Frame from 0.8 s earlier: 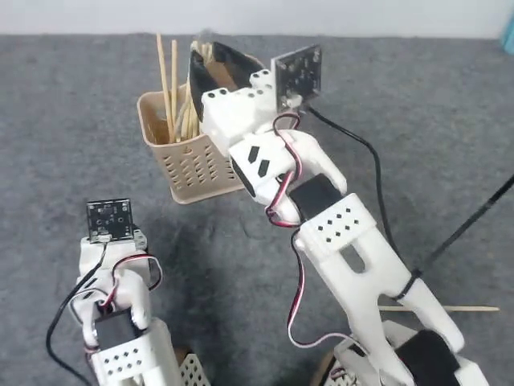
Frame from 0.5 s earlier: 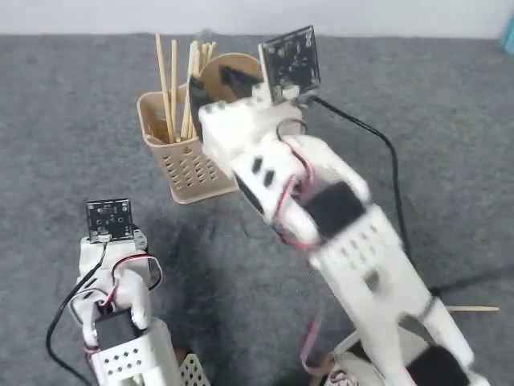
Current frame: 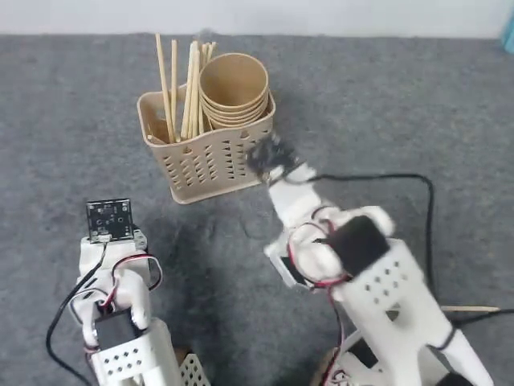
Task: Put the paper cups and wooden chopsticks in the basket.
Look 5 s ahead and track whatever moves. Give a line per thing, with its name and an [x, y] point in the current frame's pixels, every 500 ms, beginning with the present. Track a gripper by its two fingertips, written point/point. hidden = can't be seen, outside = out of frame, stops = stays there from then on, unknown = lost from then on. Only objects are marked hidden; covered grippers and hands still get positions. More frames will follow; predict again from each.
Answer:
wooden chopstick: [423, 308] [423, 308] [423, 308] [423, 308] [423, 308] [433, 291] [435, 301] [411, 299] [399, 296] [399, 296] hidden
right gripper: [283, 241]/[304, 228] [300, 288]/[320, 275] [357, 291]/[372, 275] [395, 300]/[406, 284] [409, 311]/[418, 295] [415, 292]/[420, 282] [409, 291]/[414, 283] [395, 257]/[403, 253] [374, 224]/[393, 217] [364, 255]/[381, 243] [360, 265]/[371, 255]

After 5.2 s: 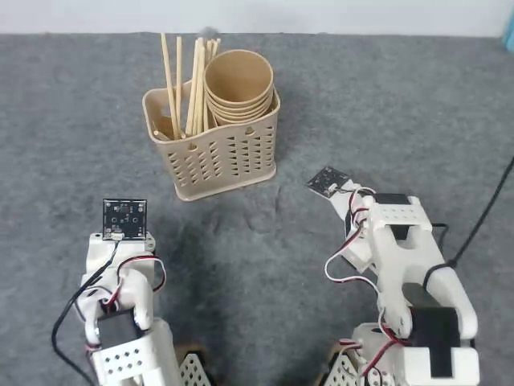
wooden chopstick: hidden hidden [358, 173] [268, 96] [213, 63] [212, 112] [218, 127] stops
left gripper: [135, 246]/[141, 246] [135, 246]/[141, 246] [137, 247]/[143, 247] [144, 252]/[150, 252] [147, 264]/[154, 264] [149, 273]/[155, 273] stops
right gripper: [361, 263]/[367, 257] [372, 231]/[378, 226] [361, 130]/[373, 129] [306, 61]/[323, 62] [236, 10]/[249, 8] [221, 59]/[235, 63] [293, 121]/[308, 128] [394, 184]/[400, 181] [384, 222]/[391, 219] [374, 263]/[381, 261] [373, 271]/[379, 269]

